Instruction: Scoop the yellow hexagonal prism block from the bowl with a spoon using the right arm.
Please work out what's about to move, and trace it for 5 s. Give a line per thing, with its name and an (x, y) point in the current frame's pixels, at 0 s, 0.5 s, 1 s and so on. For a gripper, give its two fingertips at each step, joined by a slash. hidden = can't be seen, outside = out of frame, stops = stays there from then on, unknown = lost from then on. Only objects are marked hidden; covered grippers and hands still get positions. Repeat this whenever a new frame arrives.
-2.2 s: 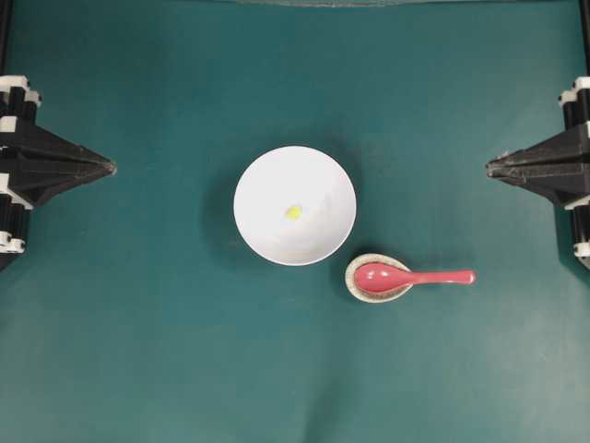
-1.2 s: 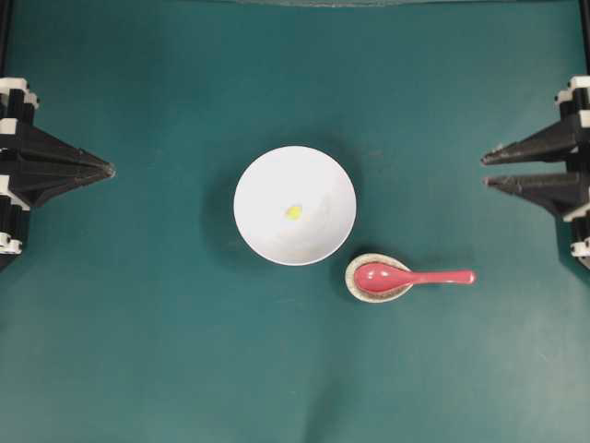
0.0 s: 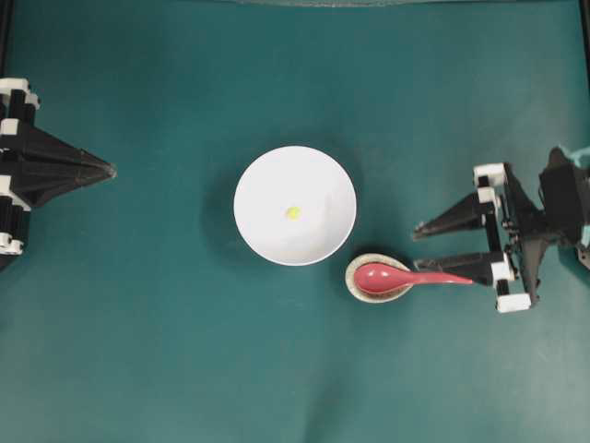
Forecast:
red spoon: (408, 278) (408, 278) (408, 278) (408, 278) (408, 278) (408, 278) (406, 279) (403, 262) (384, 232) (365, 220) (348, 214)
robot's right gripper: (427, 275)/(419, 221) (426, 287)/(422, 236) (432, 293)/(428, 243) (433, 298)/(430, 250) (433, 297)/(431, 250) (433, 296)/(431, 252) (432, 292)/(430, 259) (433, 280)/(430, 246) (409, 243)/(411, 210) (391, 226)/(394, 195) (369, 219)/(374, 189)

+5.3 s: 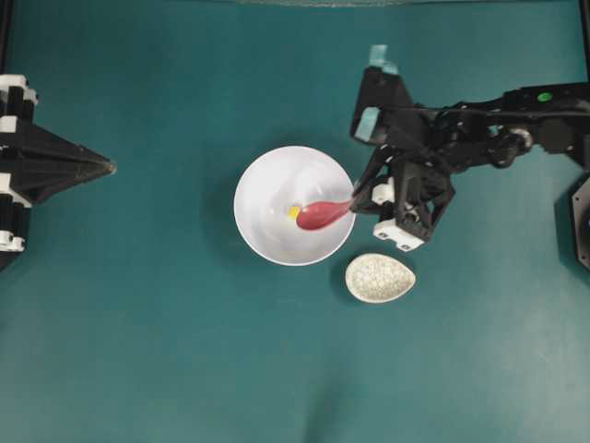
red spoon: (337, 209) (339, 206) (332, 208) (316, 216) (292, 202) (291, 191) (317, 198) (331, 203) (326, 205) (307, 199) (295, 193)
yellow hexagonal block: (293, 212) (293, 212) (290, 211) (282, 210) (288, 205) (289, 204) hidden (289, 204) (285, 202) (271, 197) (258, 193)
robot's right gripper: (356, 221)/(361, 192) (356, 214)/(362, 185) (354, 219)/(361, 191) (327, 224)/(333, 195) (302, 209)/(308, 179) (300, 197)/(306, 164) (331, 202)/(337, 170) (342, 208)/(349, 178) (336, 213)/(344, 185) (319, 206)/(326, 177) (299, 199)/(307, 170)

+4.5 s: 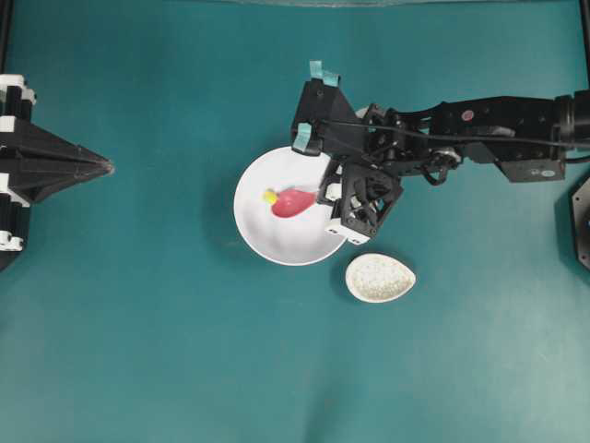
red spoon: (306, 198) (294, 192) (286, 185) (285, 182) (289, 183) (288, 184) (288, 185) (288, 188) (297, 184) (304, 172) (304, 168)
yellow hexagonal block: (270, 197) (257, 193) (247, 188) (242, 187) (240, 188) (242, 189) (246, 191) (248, 193) (258, 187) (264, 173) (265, 169)
robot's right gripper: (317, 206)/(325, 177) (299, 198)/(307, 169) (292, 191)/(300, 161) (297, 191)/(305, 161) (299, 191)/(307, 161) (299, 195)/(306, 165) (298, 196)/(306, 167) (298, 196)/(305, 167) (311, 197)/(318, 167) (329, 186)/(334, 153) (328, 184)/(333, 151)

